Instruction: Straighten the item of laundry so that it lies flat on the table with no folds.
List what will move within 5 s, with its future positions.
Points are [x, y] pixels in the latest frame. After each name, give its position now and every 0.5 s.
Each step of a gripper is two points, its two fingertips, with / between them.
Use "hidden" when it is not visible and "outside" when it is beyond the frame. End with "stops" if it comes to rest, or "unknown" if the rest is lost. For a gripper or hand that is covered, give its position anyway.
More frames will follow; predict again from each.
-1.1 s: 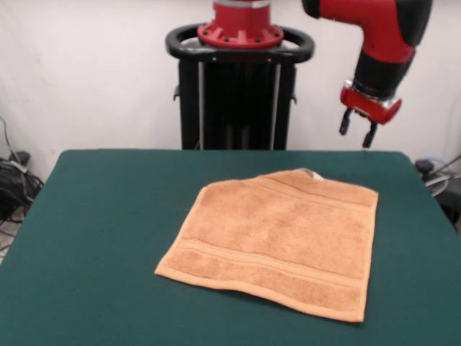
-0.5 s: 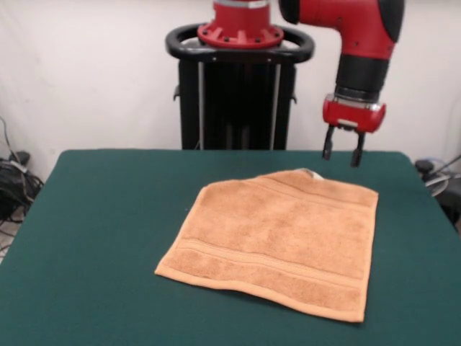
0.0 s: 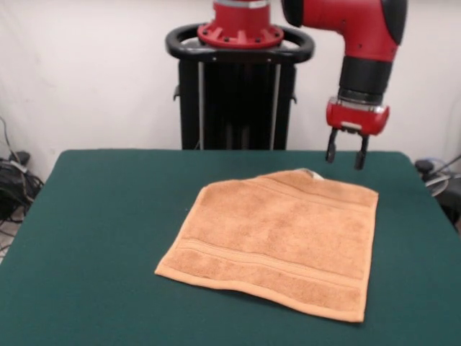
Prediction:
gripper: [356, 166]/[336, 161] [353, 184]/[333, 179] [344, 202]/[324, 195] [328, 195]/[309, 185] [320, 218]/[297, 208] [317, 227]/[293, 218] [297, 232]/[275, 223] [260, 237]/[241, 228] [257, 246]/[236, 239] [264, 258]/[242, 251] [273, 271]/[249, 265]

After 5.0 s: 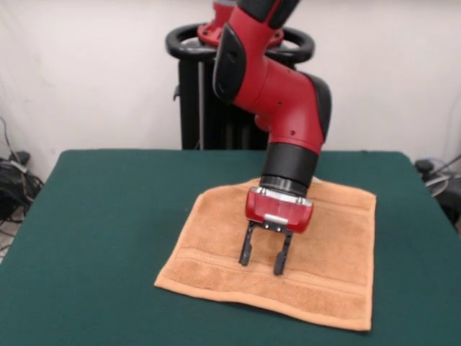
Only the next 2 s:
gripper: [273, 269]/[249, 262] [266, 273]/[243, 266] [268, 257]/[246, 248] [295, 259]/[271, 250] [320, 256]/[294, 249]

